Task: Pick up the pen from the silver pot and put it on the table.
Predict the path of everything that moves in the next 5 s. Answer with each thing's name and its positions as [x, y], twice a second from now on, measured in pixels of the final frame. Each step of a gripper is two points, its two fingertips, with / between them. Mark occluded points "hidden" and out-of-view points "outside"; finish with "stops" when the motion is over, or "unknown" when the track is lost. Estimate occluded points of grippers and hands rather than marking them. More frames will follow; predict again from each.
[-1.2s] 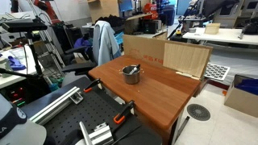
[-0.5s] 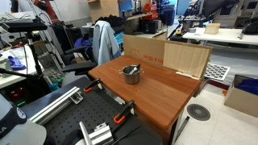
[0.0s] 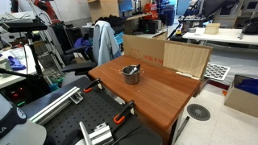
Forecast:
white marker pen with black cap: [133, 71] [133, 71] [133, 71] [133, 71] [133, 71] [133, 71] [133, 71] [133, 71] [133, 71] [134, 71] [137, 66]
gripper: outside outside outside [141, 24]/[121, 17] [138, 53]/[125, 45] [139, 66]/[127, 59] [139, 68]/[128, 61] [139, 71]/[129, 64] [140, 71]/[133, 67] [140, 69]/[137, 68] [143, 65]/[140, 63]

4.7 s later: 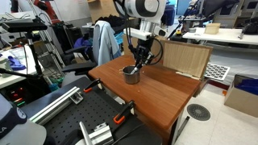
white marker pen with black cap: [134, 71] [138, 63] [134, 46] [121, 48] [119, 59] [117, 68] [118, 70] stops
gripper: [140, 69]/[137, 68] [146, 59]/[143, 57] [142, 39]/[139, 37] [128, 44]/[125, 42] [122, 57]/[120, 55] [123, 65]/[121, 64] [126, 69]/[124, 68] [128, 70]/[124, 68] [132, 68]/[123, 65] [133, 56]/[124, 53] [128, 45]/[117, 42]

